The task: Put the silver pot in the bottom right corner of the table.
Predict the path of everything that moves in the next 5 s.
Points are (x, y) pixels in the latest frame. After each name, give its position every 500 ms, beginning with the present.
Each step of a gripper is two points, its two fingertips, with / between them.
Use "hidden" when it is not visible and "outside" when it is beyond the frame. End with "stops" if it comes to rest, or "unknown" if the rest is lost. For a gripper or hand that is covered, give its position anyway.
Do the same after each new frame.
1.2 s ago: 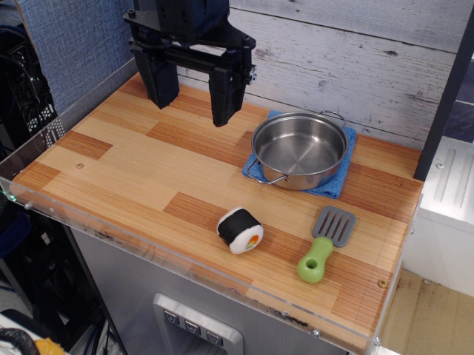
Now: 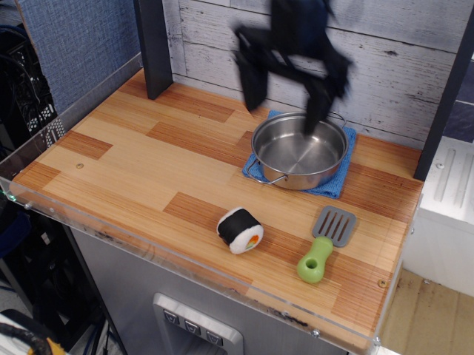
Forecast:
silver pot: (299, 150) (297, 149) (278, 147) (246, 142) (158, 100) (49, 118) (24, 139) (82, 124) (85, 135) (74, 152) (67, 162)
blue cloth: (301, 154) (300, 153) (292, 148) (288, 147) stops
black robot gripper: (253, 109)/(310, 133) (279, 165)/(325, 191) (281, 165)/(310, 182) (276, 156)/(287, 161) (193, 103)/(204, 107) (85, 120)/(95, 124) (60, 142)/(69, 146) (114, 129)/(124, 133) (114, 137)/(129, 141) (100, 148)/(121, 152) (79, 136)/(112, 142)

